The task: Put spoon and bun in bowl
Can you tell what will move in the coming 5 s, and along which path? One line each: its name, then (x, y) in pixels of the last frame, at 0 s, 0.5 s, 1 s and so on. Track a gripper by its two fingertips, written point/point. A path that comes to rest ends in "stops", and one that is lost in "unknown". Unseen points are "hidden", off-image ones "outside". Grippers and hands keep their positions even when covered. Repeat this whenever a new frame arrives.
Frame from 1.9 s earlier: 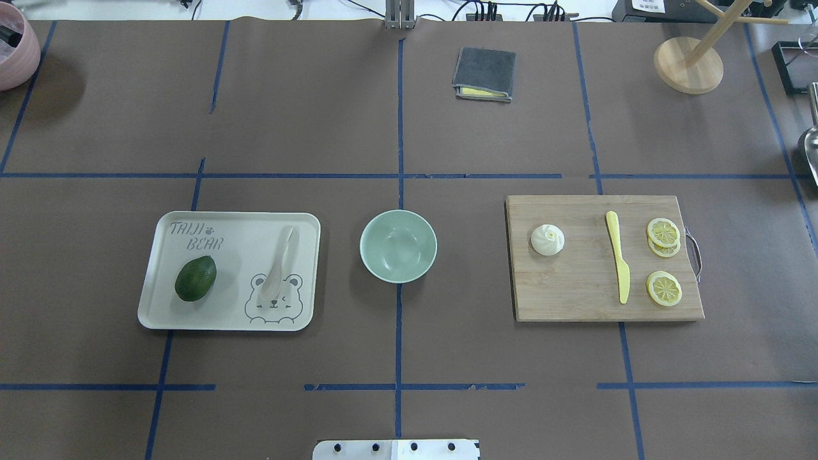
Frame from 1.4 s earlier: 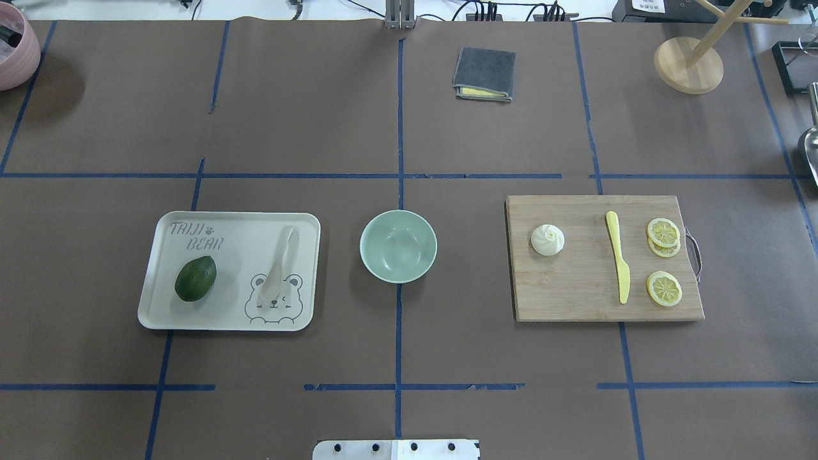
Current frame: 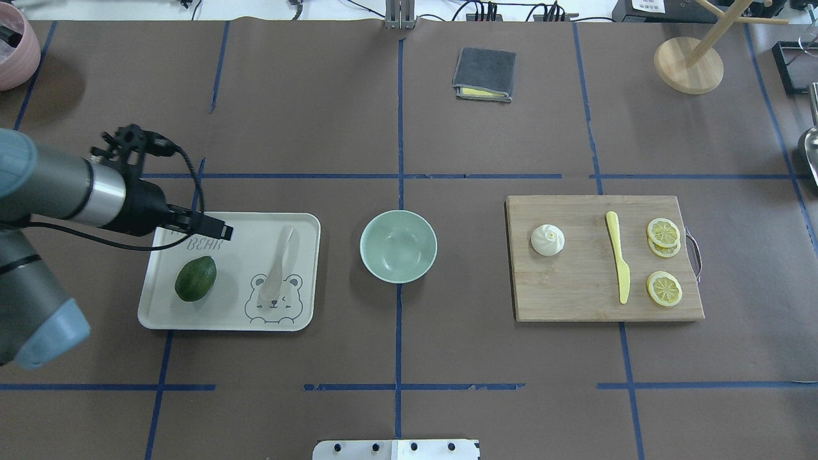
white ceramic spoon: (275, 270) (275, 270) (275, 270) (284, 265) (307, 254) (329, 242) (381, 227) (396, 232) stops
robot's left gripper: (187, 221)/(226, 232) (260, 249)/(302, 259) (268, 255)/(303, 263) (271, 255)/(300, 263) (283, 255)/(291, 257) (326, 231)/(335, 233) (389, 212)/(397, 213) (395, 212)/(405, 213) (347, 190)/(391, 193) (248, 139)/(295, 144) (117, 139)/(160, 158)
robot's right gripper: outside outside outside outside outside outside outside outside outside (771, 223)/(813, 223) (622, 219)/(667, 222)

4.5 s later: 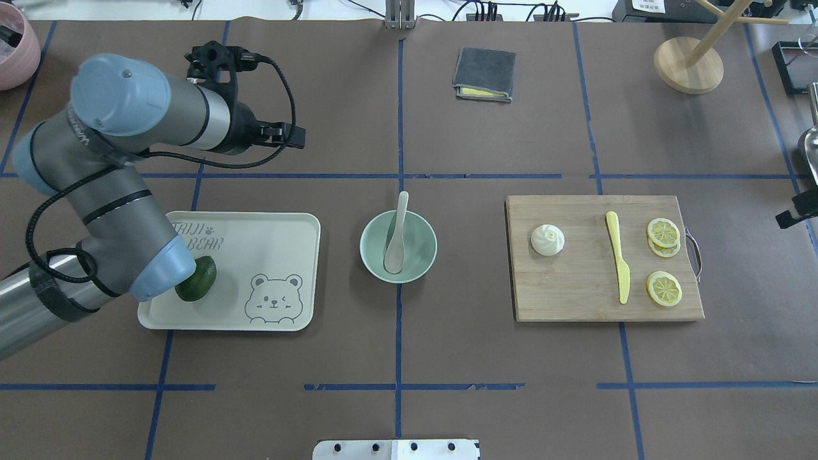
white steamed bun: (547, 240) (547, 240) (547, 240) (547, 240) (545, 238) (541, 235) (513, 227) (456, 224) (402, 244) (401, 255) (411, 256)
robot's left gripper: (254, 140)/(301, 143) (129, 139)/(172, 158) outside/(34, 162) outside/(19, 163) outside/(19, 164) outside/(21, 165) outside/(21, 165) outside/(21, 165) outside/(21, 165) outside/(20, 166) outside/(17, 170)
robot's right gripper: (779, 224)/outside (632, 218)/(677, 222) (544, 231)/(589, 234) (519, 241)/(562, 243) (521, 241)/(557, 243) (526, 238)/(544, 239) (520, 232)/(527, 233) (448, 223)/(455, 224) (392, 243)/(408, 249) (384, 237)/(417, 249) (384, 233)/(417, 246)

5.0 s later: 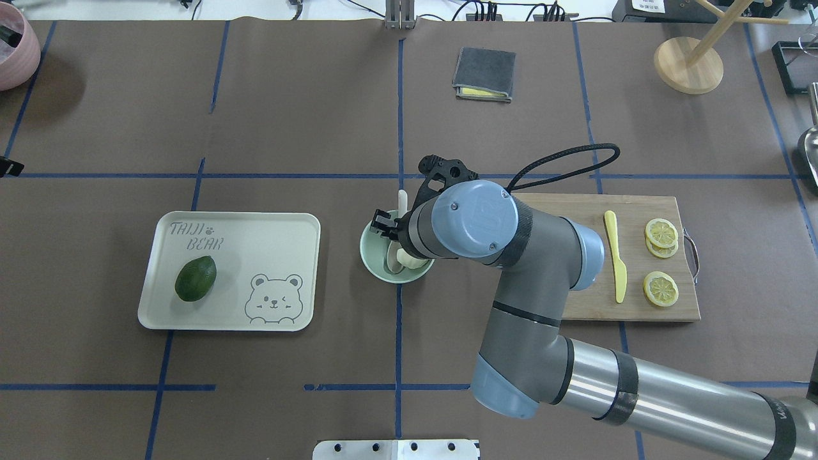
robot's left gripper: outside/(17, 170) outside/(12, 174) outside outside outside outside outside outside outside outside outside
robot's right gripper: (385, 232)/(418, 244) (448, 211)/(483, 226) (606, 198)/(655, 209) (779, 206)/outside outside outside outside outside outside outside outside

